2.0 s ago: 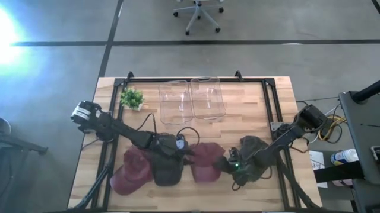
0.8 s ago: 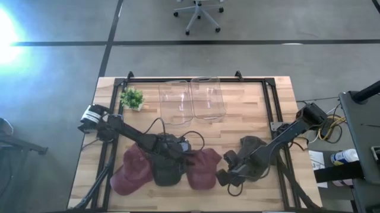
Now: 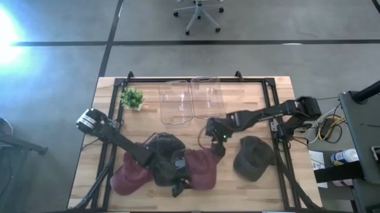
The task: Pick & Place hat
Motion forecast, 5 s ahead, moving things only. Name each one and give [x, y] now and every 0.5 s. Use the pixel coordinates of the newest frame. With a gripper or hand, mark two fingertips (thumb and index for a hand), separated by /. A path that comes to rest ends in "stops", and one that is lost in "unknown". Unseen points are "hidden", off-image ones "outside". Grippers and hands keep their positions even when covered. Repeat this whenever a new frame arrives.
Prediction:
maroon baseball cap: [201, 169] [201, 169] [199, 165] [197, 160] [194, 159] [200, 158] [209, 140] [214, 103] [208, 99] [204, 99] [204, 104]
robot's left gripper: [192, 181]/[193, 188] [196, 185]/[199, 193] [189, 180]/[193, 187] [190, 177]/[193, 184] [190, 175]/[194, 182] [191, 174]/[195, 181] [185, 163]/[189, 170] [184, 157]/[189, 164] [177, 142]/[183, 147] [175, 128]/[180, 134] [174, 111]/[180, 117]
robot's right gripper: [210, 150]/[212, 142] [208, 153]/[206, 146] [203, 156]/[200, 150] [204, 154]/[202, 149] [199, 154]/[197, 149] [202, 152]/[201, 152] [214, 140]/[214, 140] [219, 99]/[219, 99] [210, 97]/[210, 97] [201, 99]/[201, 99] [201, 102]/[201, 102]

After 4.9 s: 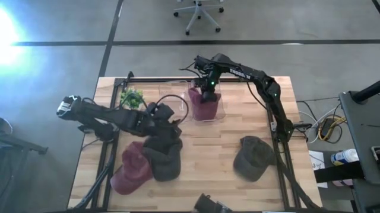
maroon baseball cap: [204, 104] [204, 104] [201, 102] [204, 99] [203, 97] [201, 97] [198, 98] [197, 101] [197, 102] [199, 106] [202, 113]
clear plastic bin: [208, 101] [205, 101] [204, 99] [205, 98] [205, 98] [204, 97] [199, 97] [199, 100] [199, 102] [199, 104] [201, 108]
clear plastic bin: [176, 102] [175, 102] [173, 102] [173, 102] [173, 102] [172, 102] [169, 102] [165, 102] stops
human hand: outside [233, 211]/[238, 205] [233, 212]/[239, 207] [239, 211]/[245, 206] [243, 211]/[247, 203] [242, 211]/[248, 205] [233, 211]/[238, 204] [231, 210]/[236, 203] [219, 208]/[224, 202] outside outside
robot's right gripper: [201, 103]/[201, 103] [201, 101]/[201, 101] [198, 100]/[198, 98] [202, 95]/[202, 89] [213, 86]/[215, 78] [214, 90]/[215, 84] [211, 94]/[211, 88] [211, 89]/[212, 82] [194, 85]/[196, 78] [198, 98]/[199, 92] [200, 108]/[201, 102]

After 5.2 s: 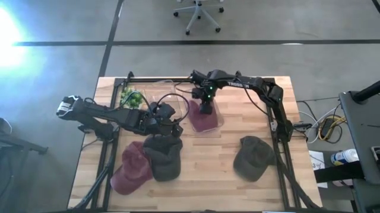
maroon baseball cap: [203, 115] [202, 116] [202, 117] [202, 117] [202, 117] [203, 118] [204, 122] [205, 126] [205, 123] [204, 120] [203, 109]
clear plastic bin: [202, 111] [202, 112] [202, 112] [202, 112] [202, 112] [203, 113] [204, 117] [205, 121] [205, 118] [204, 115] [203, 105]
robot's left gripper: [175, 112]/[181, 117] [175, 112]/[181, 117] [175, 111]/[181, 117] [175, 111]/[181, 117] [175, 111]/[181, 117] [171, 124]/[175, 131] [159, 142]/[162, 149] [154, 153]/[157, 160] stops
robot's right gripper: [201, 111]/[202, 105] [197, 95]/[198, 88] [194, 112]/[194, 105] [197, 109]/[199, 102] [195, 95]/[198, 88] [213, 115]/[215, 109] [215, 136]/[216, 130] [216, 149]/[217, 142] [214, 149]/[215, 141] [212, 146]/[212, 138] [207, 122]/[209, 115]

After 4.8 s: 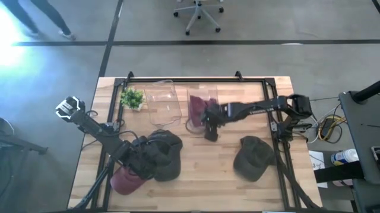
maroon baseball cap: [203, 112] [203, 104] stops
maroon baseball cap: [133, 169] [133, 169] [133, 169] [133, 169] [163, 167] [179, 168] [180, 170] [180, 171] [179, 180] stops
black baseball cap: [163, 155] [163, 155] [163, 155] [163, 155] [186, 147] [199, 143] [201, 143] [202, 143] [200, 143] [199, 140] [199, 135]
dark grey baseball cap: [254, 158] [254, 158] [254, 158] [254, 158] [254, 158] [254, 158] [254, 158] [247, 158] [242, 151] stops
clear plastic bin: [202, 108] [203, 100] stops
robot's left gripper: [157, 153]/[160, 161] [157, 153]/[160, 161] [155, 157]/[156, 166] [137, 167]/[137, 175] [169, 164]/[171, 172] [182, 152]/[184, 161] [185, 137]/[186, 145] [188, 135]/[189, 142] [194, 145]/[194, 152] [195, 144]/[195, 152] [186, 133]/[189, 141]
robot's right gripper: [206, 129]/[208, 122] [205, 117]/[207, 109] [217, 139]/[220, 131] [218, 156]/[219, 149] [215, 163]/[217, 155] [226, 166]/[227, 158] [218, 163]/[222, 163] [211, 162]/[216, 163] [203, 149]/[208, 148] [201, 147]/[204, 146] [213, 138]/[213, 138]

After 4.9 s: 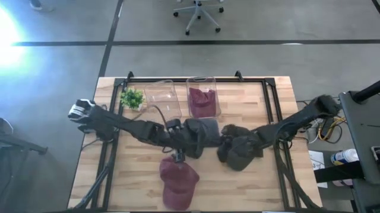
black baseball cap: [198, 136] [200, 133] [202, 130] [203, 131] [203, 134] [202, 136] [200, 136] [199, 137] [196, 139] [192, 141] [192, 138]
robot's left gripper: [188, 137]/[190, 145] [174, 122]/[179, 128] [175, 103]/[181, 109] [192, 117]/[196, 123] [190, 121]/[195, 128] [163, 106]/[169, 113] [177, 119]/[182, 125] [197, 126]/[200, 132] [201, 132]/[204, 139] [196, 134]/[199, 140] [193, 130]/[197, 136]
robot's right gripper: [210, 141]/[210, 140] [229, 119]/[229, 119] [226, 129]/[226, 129] [218, 136]/[218, 135] [215, 139]/[215, 139] [220, 134]/[220, 134] [220, 135]/[220, 135] [214, 137]/[214, 137] [207, 139]/[207, 139] [203, 141]/[203, 141] [204, 140]/[204, 140]

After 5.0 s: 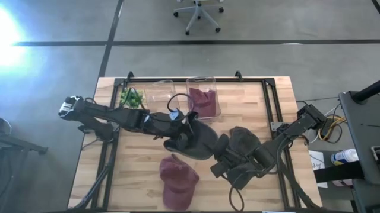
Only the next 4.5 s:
black baseball cap: [192, 138] [191, 136] [191, 135] [192, 133] [186, 123] [176, 110] [166, 97] [161, 95] [160, 101] [160, 104]
robot's left gripper: [193, 130]/[197, 136] [188, 123]/[192, 129] [183, 124]/[189, 130] [175, 122]/[179, 128] [148, 106]/[154, 112] [139, 107]/[146, 115] [131, 111]/[136, 119] [128, 109]/[132, 117] stops
robot's right gripper: [204, 140]/[204, 140] [204, 139]/[204, 139] [204, 139]/[204, 139] [206, 138]/[206, 138] [206, 132]/[206, 132] [189, 112]/[189, 112] [171, 105]/[171, 105] [162, 104]/[162, 104] [157, 113]/[160, 113] [156, 133]/[160, 130]

